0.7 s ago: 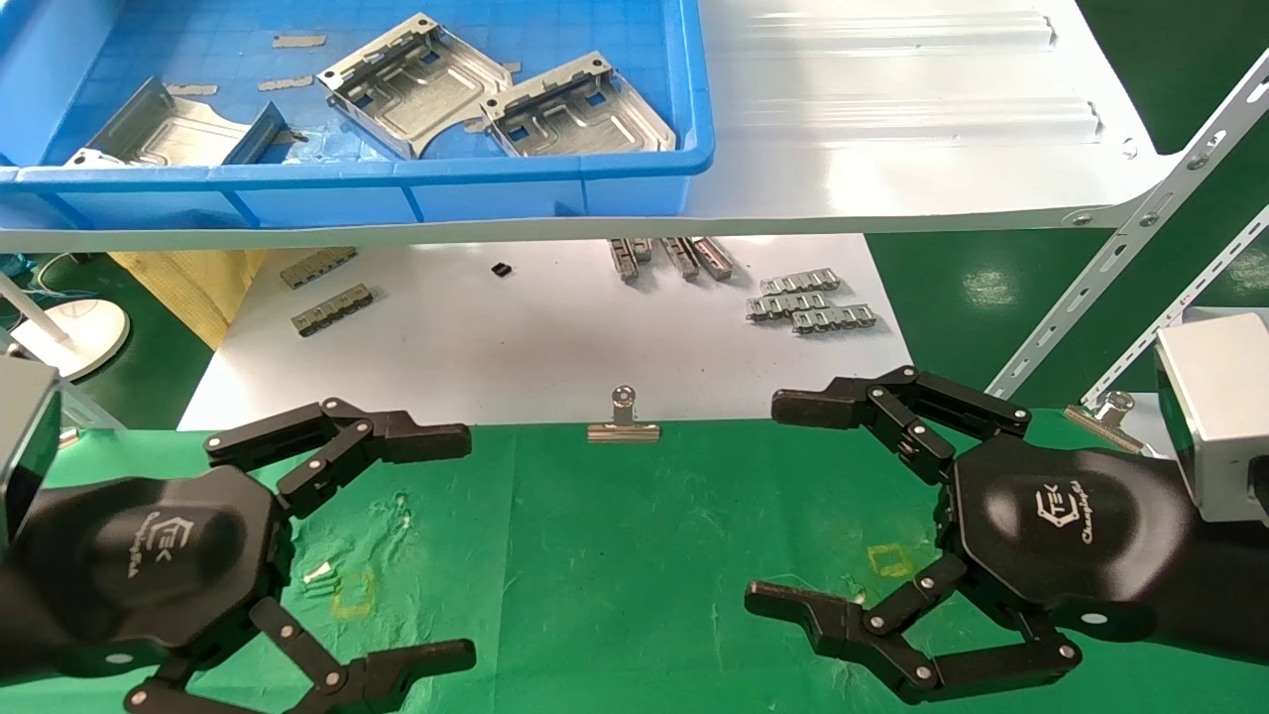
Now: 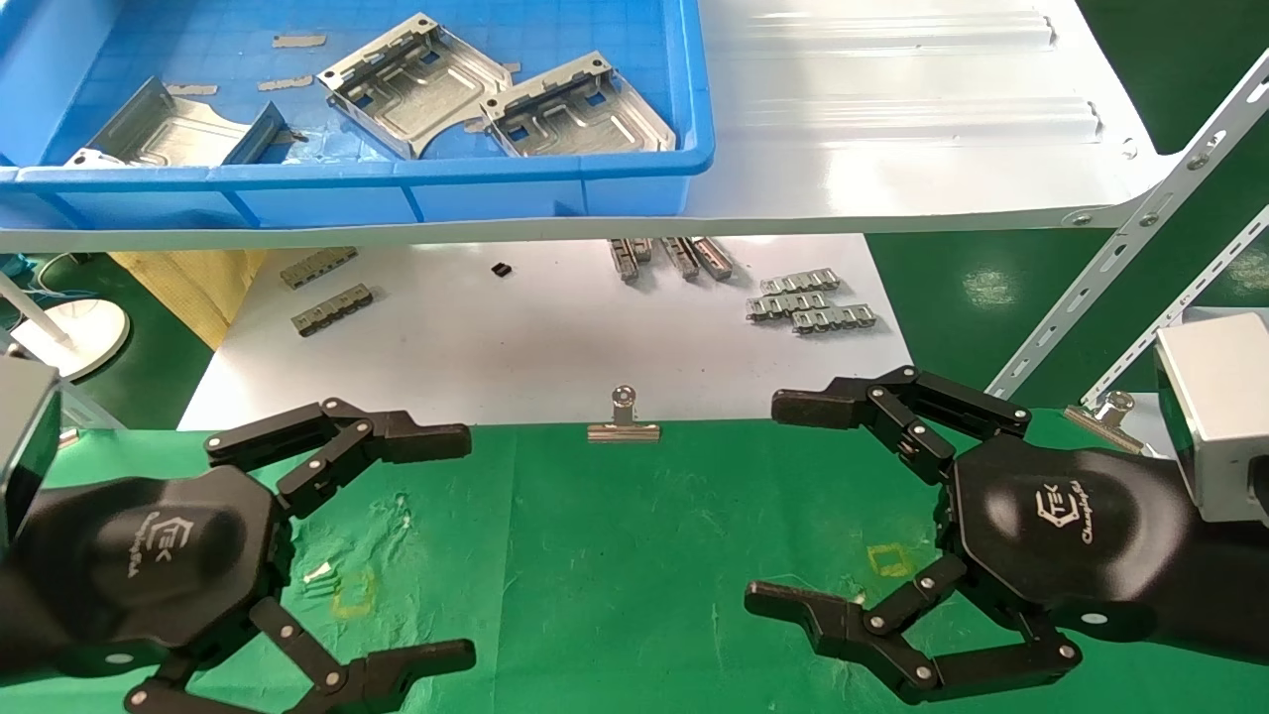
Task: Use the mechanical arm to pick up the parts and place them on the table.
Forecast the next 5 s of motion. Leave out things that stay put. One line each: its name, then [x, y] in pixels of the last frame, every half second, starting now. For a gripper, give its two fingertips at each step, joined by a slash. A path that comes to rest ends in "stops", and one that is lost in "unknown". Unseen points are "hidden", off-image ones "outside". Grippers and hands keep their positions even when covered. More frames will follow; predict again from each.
stamped metal bracket: [416, 85] [416, 85] [416, 85] [416, 85] [416, 85] [416, 85] [416, 85] [416, 85] [417, 86] [418, 87] [426, 51]
robot's left gripper: [476, 615]/[469, 443] [476, 615]/[469, 443] [476, 615]/[469, 443] [476, 615]/[469, 443] [476, 615]/[469, 443] [470, 442]/[445, 295] [500, 38]/outside [433, 14]/outside [436, 52]/[376, 8] [416, 58]/[382, 32] outside
robot's right gripper: [827, 572]/[832, 423] [827, 571]/[832, 423] [820, 561]/[826, 428] [804, 531]/[809, 448] [797, 499]/[798, 473] [796, 490]/[797, 482] [796, 489]/[797, 482] [796, 489]/[797, 482] [796, 497]/[798, 475] [802, 524]/[806, 452] [818, 558]/[824, 430]

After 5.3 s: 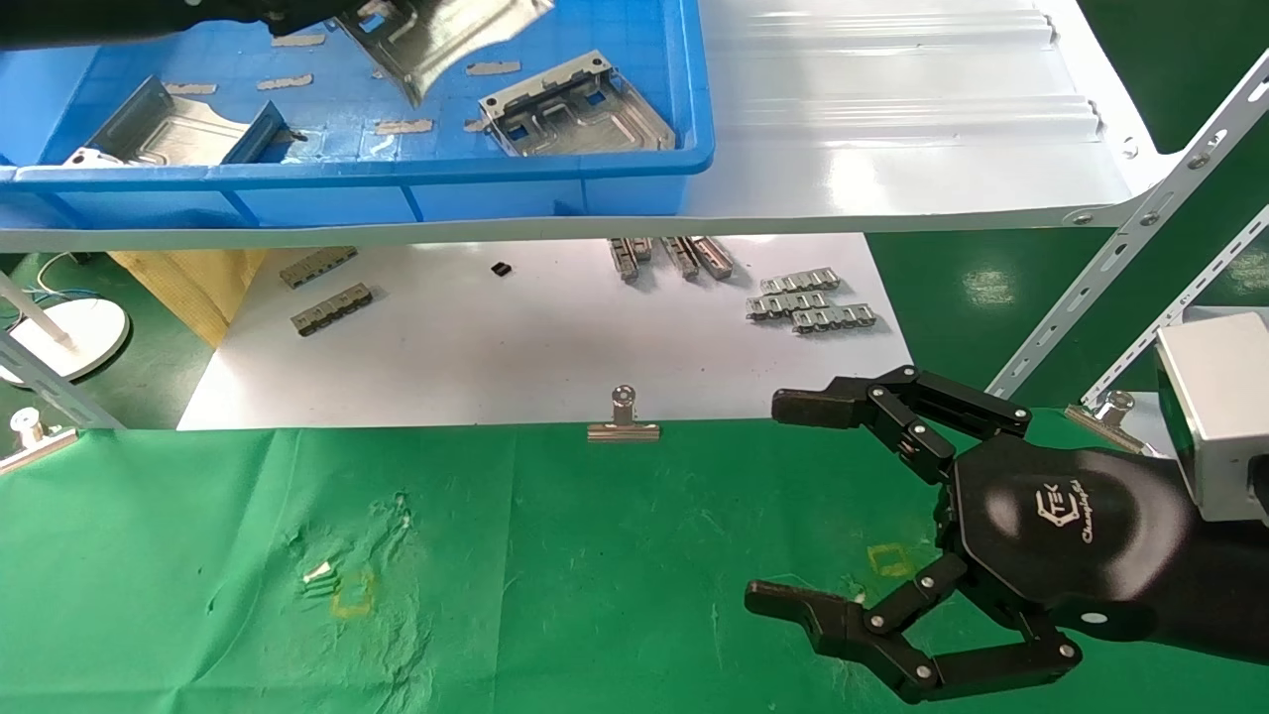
stamped metal bracket: [436, 16] [418, 196] [355, 595] [355, 590] [355, 584] stops
robot's left gripper: outside [406, 131]/[401, 111] [377, 487]/[378, 472] [368, 524]/[369, 511] [366, 521]/[367, 503] [361, 486]/[352, 443] [378, 494]/[360, 418] [413, 484]/[390, 391] [441, 488]/[418, 381] [464, 539]/[447, 402] [478, 637]/[473, 455]

